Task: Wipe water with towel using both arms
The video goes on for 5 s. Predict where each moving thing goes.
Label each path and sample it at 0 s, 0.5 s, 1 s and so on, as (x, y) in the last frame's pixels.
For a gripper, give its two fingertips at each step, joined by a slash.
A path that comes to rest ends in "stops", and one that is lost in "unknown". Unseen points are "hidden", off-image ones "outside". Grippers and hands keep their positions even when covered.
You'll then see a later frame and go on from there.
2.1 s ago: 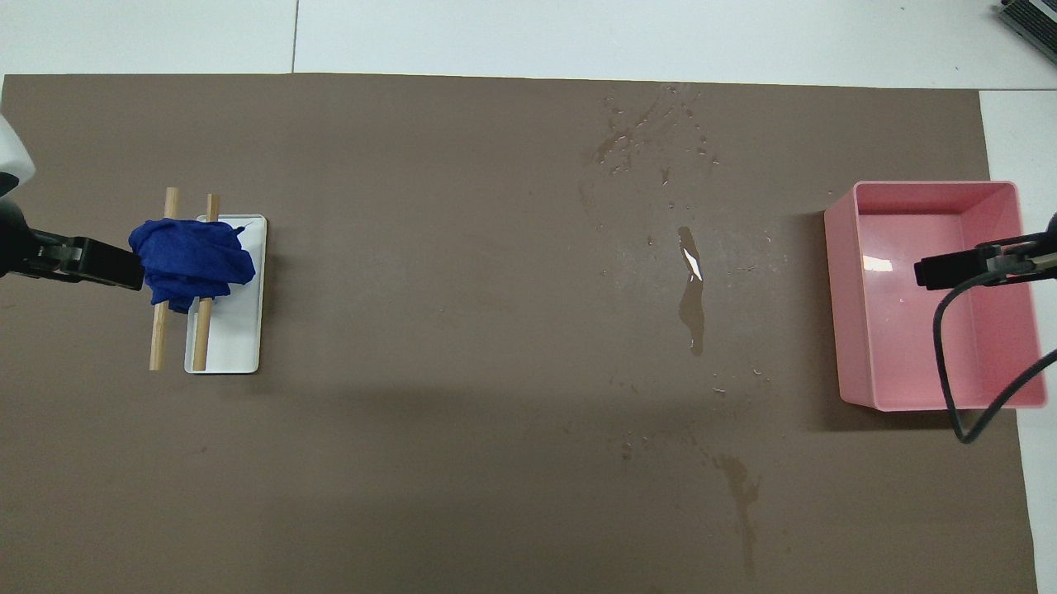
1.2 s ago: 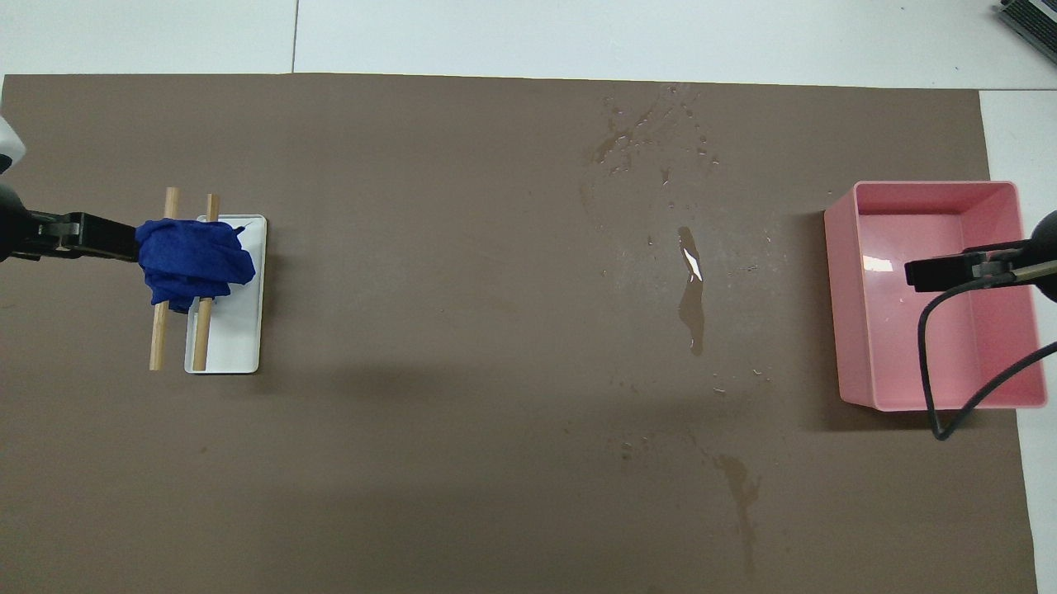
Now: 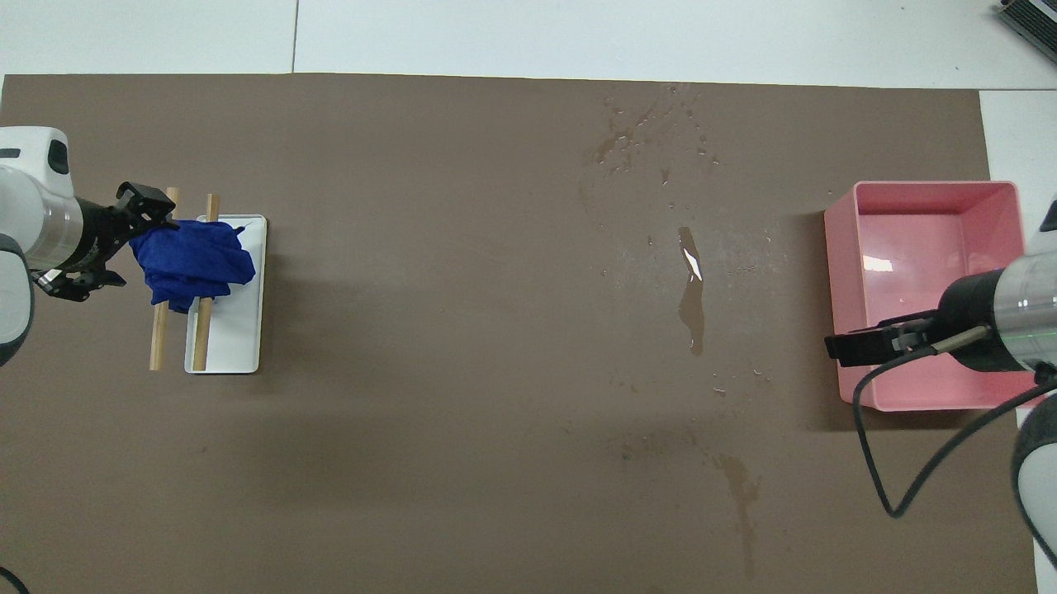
blue towel: (192, 261) (192, 261) (194, 260) (198, 259) (219, 225) (358, 286) (463, 323) (478, 347) (498, 367) (501, 354) (495, 343)
robot's left gripper: (167, 223)/(116, 275) (168, 213)/(131, 266) (165, 219)/(148, 245) (157, 228)/(149, 238) (157, 190)/(152, 201) (311, 241)/(304, 253) (442, 293)/(435, 302) (471, 320)/(464, 329) (488, 342)/(481, 351) (491, 320)/(485, 329) (495, 316)/(488, 325)
robot's right gripper: (910, 324)/(834, 346) (837, 335)/(771, 330) (739, 336)/(682, 310) (688, 333)/(642, 292) (622, 339)/(588, 281) (534, 345)/(525, 274) (499, 372)/(493, 300) (493, 395)/(480, 321) (523, 363)/(514, 287) (496, 364)/(490, 287) (490, 352)/(484, 300)

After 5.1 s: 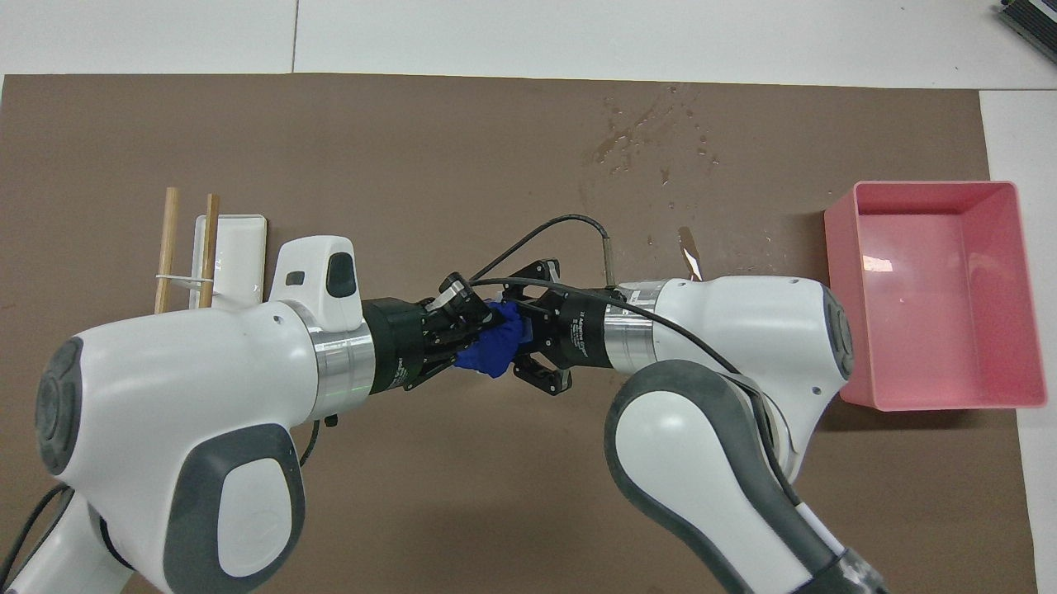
blue towel: (494, 340) (512, 343) (551, 344) (646, 334) (652, 314) (657, 288) (662, 245) (662, 236) (663, 237) (677, 242) (786, 269)
robot's left gripper: (495, 313)/(488, 323) (498, 303)/(483, 326) (434, 243)/(376, 293) (259, 255)/(172, 272) (80, 301)/outside (64, 312)/outside (75, 316)/outside (88, 322)/outside (98, 328)/(3, 316) stops
robot's right gripper: (488, 343)/(484, 307) (493, 330)/(491, 318) (552, 343)/(547, 335) (662, 328)/(654, 326) (686, 290)/(678, 290) (684, 255)/(677, 257) (691, 207)/(683, 209) (690, 201)/(684, 203) (690, 201)/(683, 203) (702, 215)/(695, 218) (820, 255)/(811, 259)

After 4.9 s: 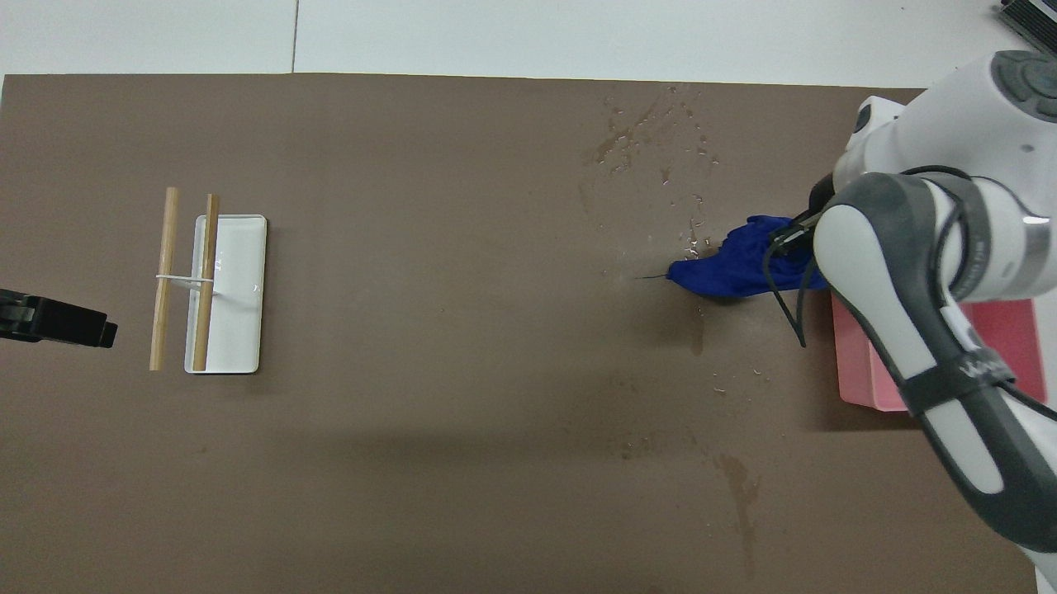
blue towel: (751, 261) (951, 307) (1007, 289) (966, 304) (941, 314) stops
robot's right gripper: (788, 247)/(780, 251) (1003, 288)/(994, 296) outside (1040, 278)/(1024, 291) outside/(1011, 305) outside/(1004, 314) outside/(1004, 323) (1053, 278)/(989, 316) (1051, 279)/(986, 314) (1007, 282)/(931, 308) (994, 308)/(917, 322)

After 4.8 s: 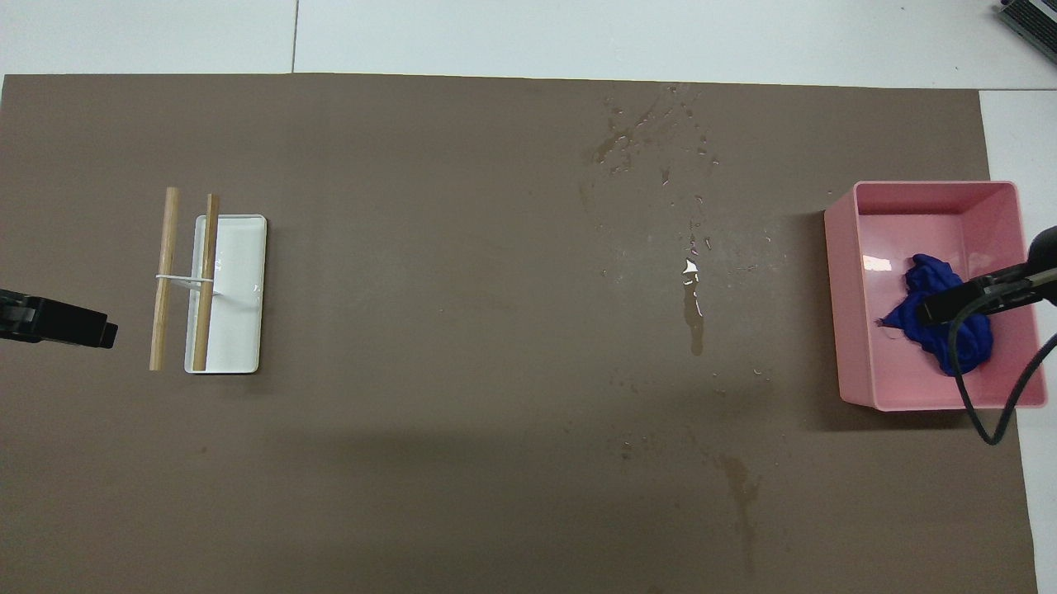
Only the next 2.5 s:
robot's right gripper: (998, 294)/(922, 313) (967, 313)/(887, 327) stops

